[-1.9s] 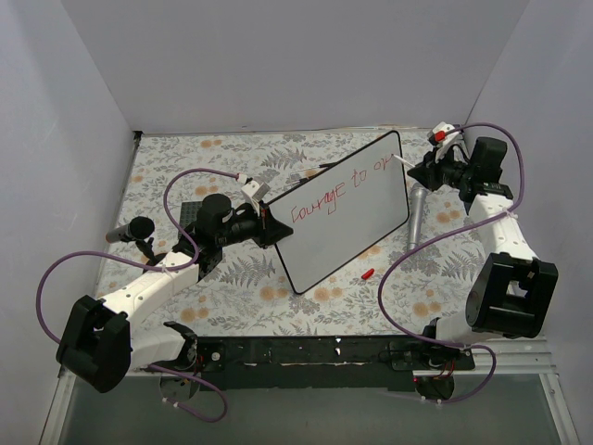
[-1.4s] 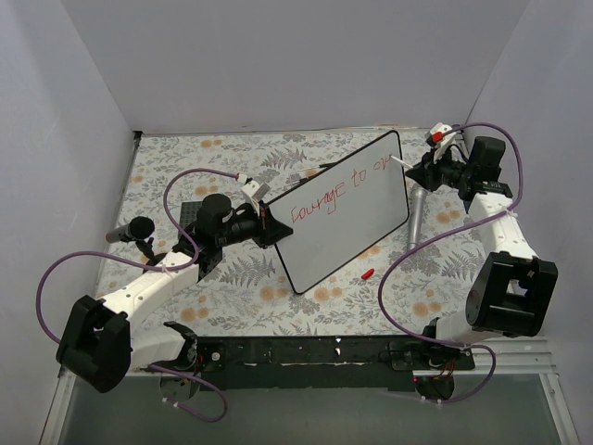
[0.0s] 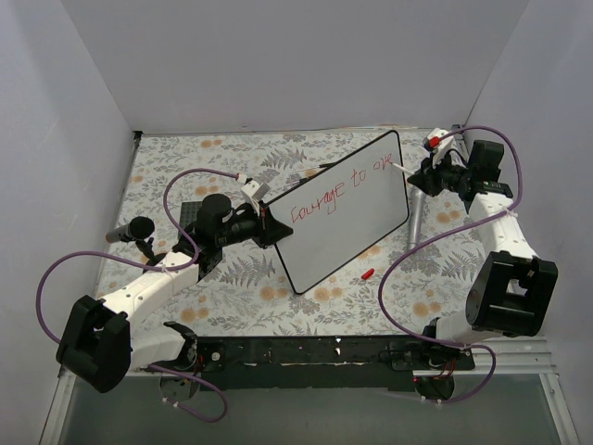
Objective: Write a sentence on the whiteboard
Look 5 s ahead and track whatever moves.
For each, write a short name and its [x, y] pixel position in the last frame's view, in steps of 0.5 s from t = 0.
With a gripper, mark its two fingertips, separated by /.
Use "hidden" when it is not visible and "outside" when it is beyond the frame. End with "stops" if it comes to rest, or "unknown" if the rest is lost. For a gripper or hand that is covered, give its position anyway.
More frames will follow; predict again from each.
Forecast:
white marker with red tip: [409, 172] [411, 167] [412, 162] [413, 162] [413, 166] [412, 165] [409, 166] [394, 190] [375, 227] [354, 250] [345, 257]
robot's right gripper: [409, 177]/[411, 176] [412, 172]/[413, 171] [413, 164]/[415, 163] [411, 178]/[412, 176] [412, 177]/[413, 175] [414, 165]/[415, 163] [414, 161]/[415, 159] [393, 203]/[394, 201] [386, 231]/[386, 229] [361, 253]/[361, 251] [351, 259]/[351, 257]

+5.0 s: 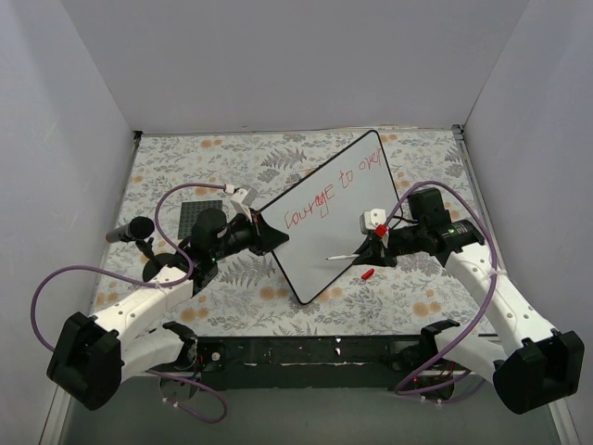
white marker with red tip: [345, 257] [344, 254] [338, 256] [330, 259] [321, 247] [319, 244] [316, 245] [316, 250] [319, 249] [322, 248] [324, 247]
robot's right gripper: [351, 259]/[351, 257] [351, 257]/[351, 255] [351, 257]/[351, 255] [338, 261]/[338, 259] [327, 249]/[327, 247] [324, 247]/[325, 245] [322, 248]/[323, 246] [321, 253]/[321, 251] [325, 255]/[325, 252] [328, 252]/[328, 250] [330, 249]/[330, 247]

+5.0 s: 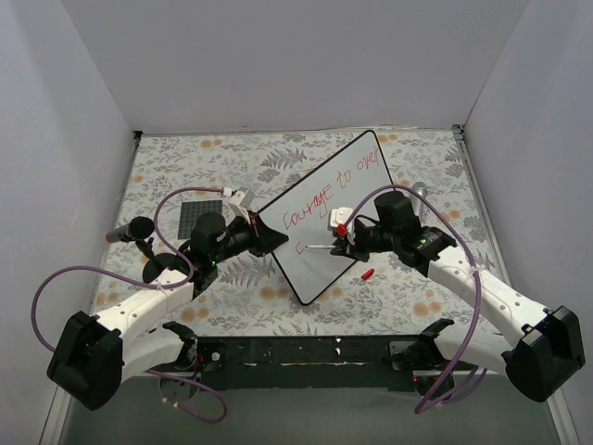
white marker with red tip: [324, 247] [324, 247] [323, 247] [324, 246] [323, 244] [322, 243] [322, 239] [327, 235] [329, 240] [326, 245] [323, 243]
robot's right gripper: [330, 250]/[330, 247] [330, 249]/[330, 247] [330, 250]/[330, 248] [331, 249]/[331, 247] [329, 247]/[329, 245] [328, 245]/[328, 243] [329, 242]/[330, 240] [333, 238]/[333, 236] [334, 243]/[334, 241] [331, 249]/[332, 247] [327, 246]/[328, 244]

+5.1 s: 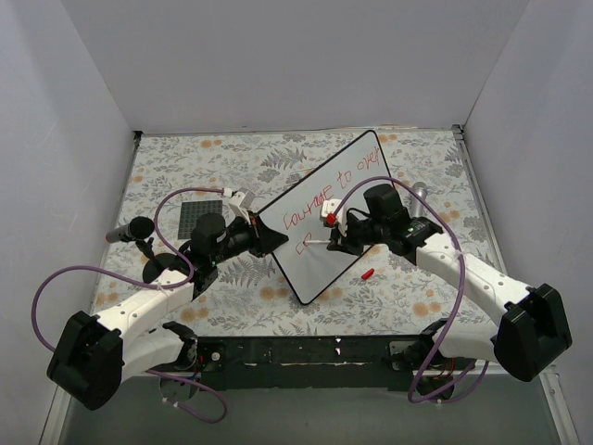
white marker with red tip: [322, 242] [332, 230] [330, 233] [330, 238] [331, 242] [331, 239] [330, 235] [332, 237] [334, 238] [336, 236] [337, 231]
robot's right gripper: [327, 245]/[327, 243] [338, 234]/[338, 231] [336, 237]/[337, 235] [335, 239]/[336, 237] [338, 248]/[339, 246] [336, 239]/[336, 237] [338, 237]/[338, 235] [339, 237]/[340, 235] [342, 245]/[343, 243] [340, 236]/[340, 234] [343, 233]/[343, 231]

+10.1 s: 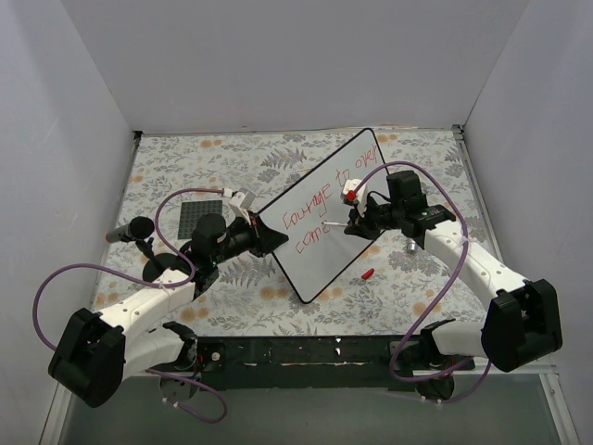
black-framed whiteboard: [333, 214] [333, 214] [335, 214] [336, 214] [345, 215] [345, 215] [343, 215] stops
white marker with red tip: [340, 224] [345, 221] [355, 212] [365, 202] [378, 208] [377, 217] [376, 221] [377, 225] [379, 228] stops
robot's right gripper: [344, 229]/[345, 227] [344, 230]/[345, 228] [346, 236]/[347, 234] [369, 207]/[370, 205] [384, 212]/[385, 210] [380, 222]/[381, 220] [379, 229]/[380, 227] [381, 231]/[382, 229] [383, 233]/[384, 231] stops

